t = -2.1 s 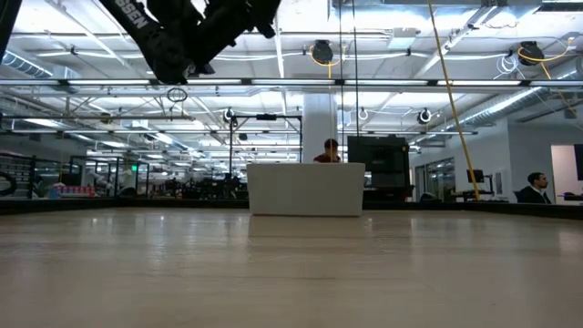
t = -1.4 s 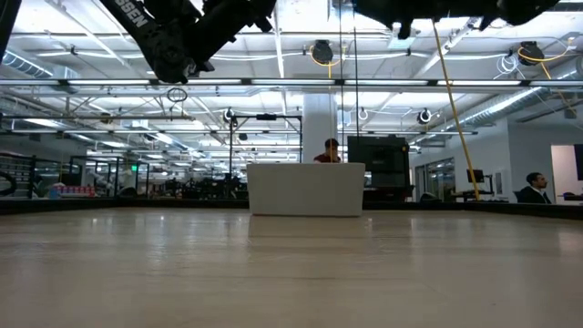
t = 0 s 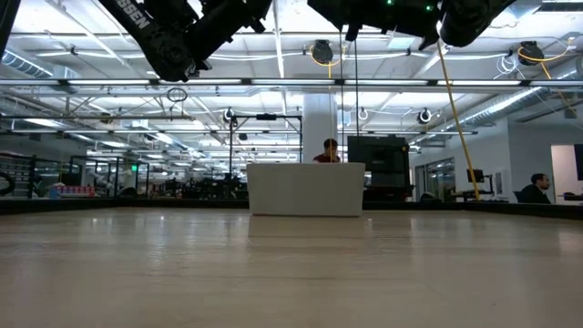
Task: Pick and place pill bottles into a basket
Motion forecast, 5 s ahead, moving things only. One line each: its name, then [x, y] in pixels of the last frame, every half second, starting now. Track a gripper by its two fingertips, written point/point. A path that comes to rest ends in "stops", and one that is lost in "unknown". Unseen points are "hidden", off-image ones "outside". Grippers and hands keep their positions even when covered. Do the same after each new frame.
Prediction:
white pill bottle: hidden hidden hidden hidden hidden hidden hidden hidden [300, 0] [302, 24] [301, 52]
robot's left gripper: outside outside outside outside outside outside outside outside outside [278, 7]/outside [276, 15]/outside
robot's right gripper: outside/[308, 1] outside outside/[288, 2] outside outside outside outside outside outside [297, 11]/[299, 20] [284, 58]/[286, 66]

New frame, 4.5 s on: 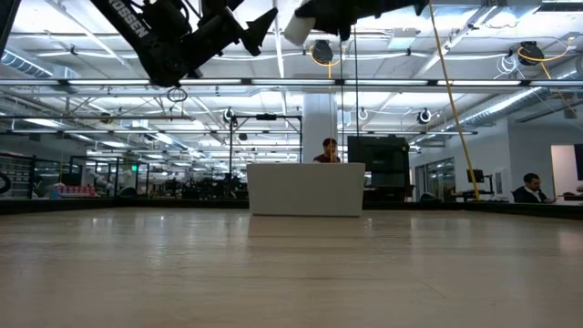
white pill bottle: [302, 24] [301, 52] [299, 81] [299, 90] [297, 109] [293, 139] [290, 153] [288, 161] hidden hidden hidden
robot's left gripper: [278, 7]/outside [276, 15]/outside [274, 17]/outside stops
robot's right gripper: [297, 11]/[299, 20] [284, 58]/[286, 66] [290, 81]/[293, 89] [293, 79]/[295, 90] [295, 97]/[298, 106] [287, 138]/[291, 145] [283, 150]/[287, 156] [282, 154]/[286, 160] [286, 160]/[291, 166] [292, 167]/[297, 171] [299, 178]/[304, 182]

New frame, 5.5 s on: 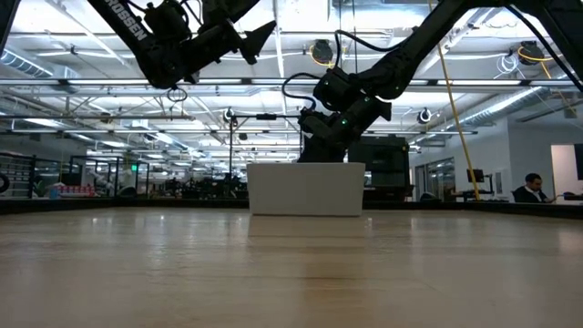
robot's left gripper: [276, 21]/outside [276, 21]/outside [276, 21]/outside [276, 21]/outside outside [193, 15]/outside [153, 21]/outside [143, 53]/[139, 23] [138, 72]/[140, 44] [141, 102]/[155, 88] [144, 134]/[159, 120]
robot's right gripper: [295, 174]/[300, 179] [294, 174]/[300, 180] [290, 170]/[296, 176] [285, 141]/[290, 148] [329, 30]/[332, 41] outside outside/[464, 3] [469, 15]/[469, 27] [446, 38]/[448, 48] [440, 65]/[445, 70] [433, 103]/[435, 109]

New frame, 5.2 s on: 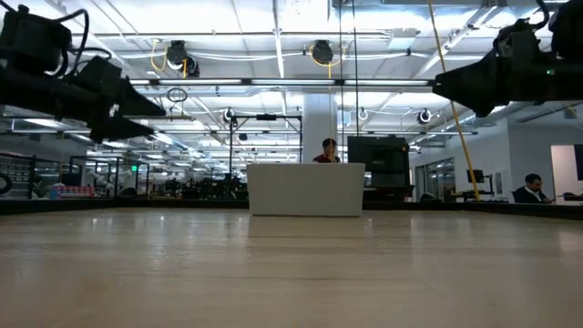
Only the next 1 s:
robot's left gripper: [154, 134]/[165, 117] [168, 137]/[174, 117] [177, 106]/[179, 87]
robot's right gripper: [433, 95]/[431, 103] [444, 69]/[435, 82] [450, 86]/[439, 97]

